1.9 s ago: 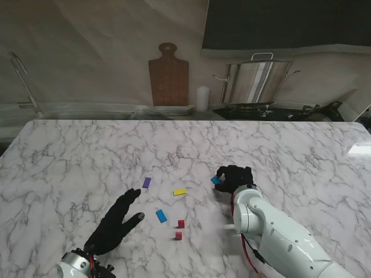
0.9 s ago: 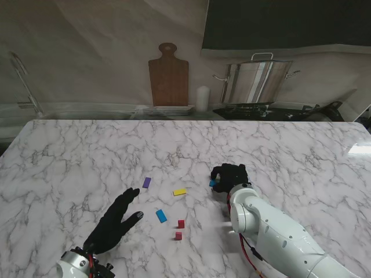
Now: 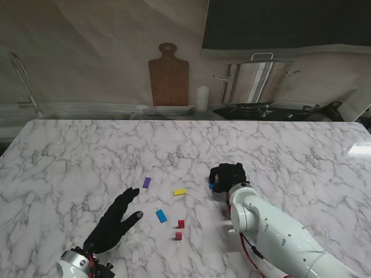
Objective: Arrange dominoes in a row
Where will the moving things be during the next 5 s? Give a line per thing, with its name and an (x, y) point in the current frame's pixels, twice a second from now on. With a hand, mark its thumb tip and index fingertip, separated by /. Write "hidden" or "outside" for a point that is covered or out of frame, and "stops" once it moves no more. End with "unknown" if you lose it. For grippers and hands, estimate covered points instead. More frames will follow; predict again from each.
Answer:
blue domino: (214, 186) (214, 187) (215, 187) (216, 187) (216, 186) (216, 184) (213, 181) (208, 183) (201, 187) (191, 198) (183, 209)
right hand: (214, 189)/(212, 181) (215, 189)/(212, 182) (216, 189)/(212, 182) (216, 189)/(211, 182) (214, 188)/(212, 182) (214, 186)/(212, 180) (212, 183)/(210, 177) (208, 184)/(206, 178) (200, 188)/(200, 181) (190, 199)/(191, 192) (182, 210)/(184, 203)

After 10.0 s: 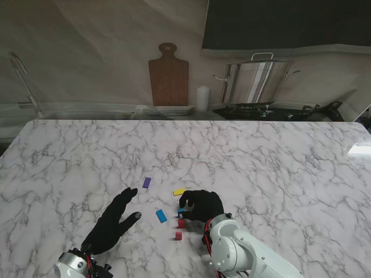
left hand: (140, 215)/(136, 190) (140, 215)/(136, 190) (140, 215)/(136, 190) (140, 215)/(136, 190) (140, 215)/(136, 190) (141, 216)/(136, 190) (142, 217)/(138, 192) (144, 219)/(140, 193) (149, 219)/(146, 193) (156, 221)/(155, 194) (156, 217)/(162, 192)
right hand: (181, 215)/(181, 206) (180, 215)/(182, 207) (180, 215)/(182, 207) (180, 215)/(181, 206) (179, 213)/(180, 203) (181, 206)/(180, 193) (187, 205)/(186, 185) (193, 209)/(193, 185) (194, 211)/(195, 186) (196, 213)/(197, 187) (197, 212)/(198, 187)

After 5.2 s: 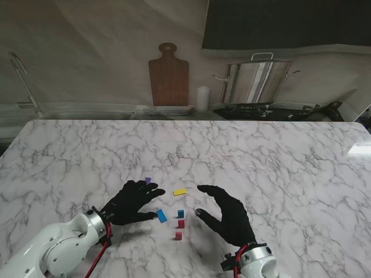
left hand: (157, 215)/(164, 192) (168, 204)/(174, 184) (173, 200)/(178, 182) (174, 200)/(180, 183) (176, 199)/(182, 184) (176, 199)/(183, 186) (177, 199)/(184, 186) (178, 199)/(185, 188) (178, 199)/(184, 190) stops

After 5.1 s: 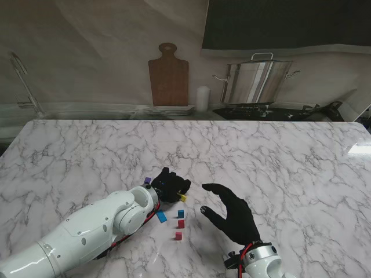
yellow domino: (180, 197) (182, 196) (182, 197) (182, 197) (181, 196) (177, 191) (172, 189) (171, 189) (171, 190) (177, 194) (181, 196)
left hand: (179, 199)/(184, 192) (180, 198)/(186, 190) (180, 200)/(186, 192) (183, 201)/(186, 193) (181, 199)/(184, 191) (178, 194)/(179, 188) (172, 192)/(174, 185) (172, 192)/(172, 184) (172, 193)/(172, 185) (178, 197)/(178, 188) (182, 199)/(181, 191)

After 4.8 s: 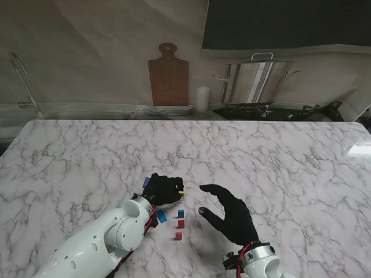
yellow domino: (181, 195) (181, 199) (181, 201) (180, 203) stops
left hand: (181, 198)/(181, 189) (183, 202)/(181, 193) (181, 204)/(180, 195) (180, 205)/(180, 197) (180, 206)/(180, 197) (180, 206)/(180, 197) (180, 206)/(181, 198) (180, 207)/(181, 199) (179, 207)/(181, 199) (178, 208)/(180, 199) (176, 210)/(176, 199)

